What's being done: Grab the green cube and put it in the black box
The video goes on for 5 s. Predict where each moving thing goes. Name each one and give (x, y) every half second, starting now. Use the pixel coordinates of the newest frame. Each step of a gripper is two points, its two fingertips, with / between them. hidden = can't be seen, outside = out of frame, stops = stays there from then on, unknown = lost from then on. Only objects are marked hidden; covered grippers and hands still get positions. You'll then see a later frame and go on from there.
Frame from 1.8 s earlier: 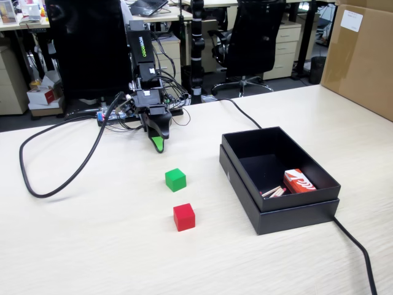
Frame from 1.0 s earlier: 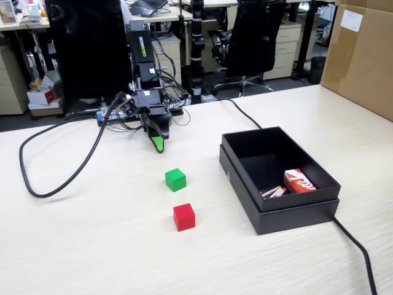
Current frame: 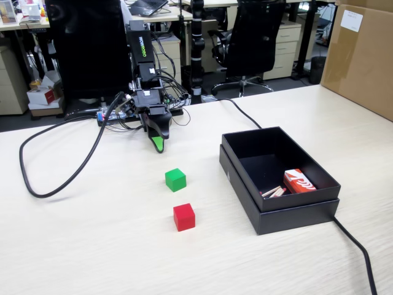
black gripper with green pad: (161, 152)/(166, 138) (161, 152)/(166, 138) (161, 152)/(166, 138) (161, 152)/(166, 138) (161, 152)/(166, 138) (161, 152)/(166, 138) (161, 143)/(166, 133) (161, 136)/(167, 131) (165, 146)/(171, 145) (166, 156)/(173, 160) (169, 169)/(178, 176)

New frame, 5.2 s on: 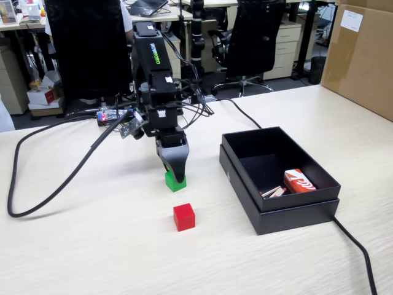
green cube: (176, 180) (174, 178) (190, 153) (234, 96) (261, 143) (257, 162) (262, 167) stops
black gripper with green pad: (170, 174)/(180, 183) (170, 178)/(178, 187) (187, 158)/(194, 162) (230, 106)/(241, 100) (257, 154)/(269, 151) (251, 167)/(265, 165) (238, 120)/(255, 100) (191, 124)/(202, 111) (159, 140)/(163, 131) (160, 154)/(164, 138) (160, 154)/(164, 138)

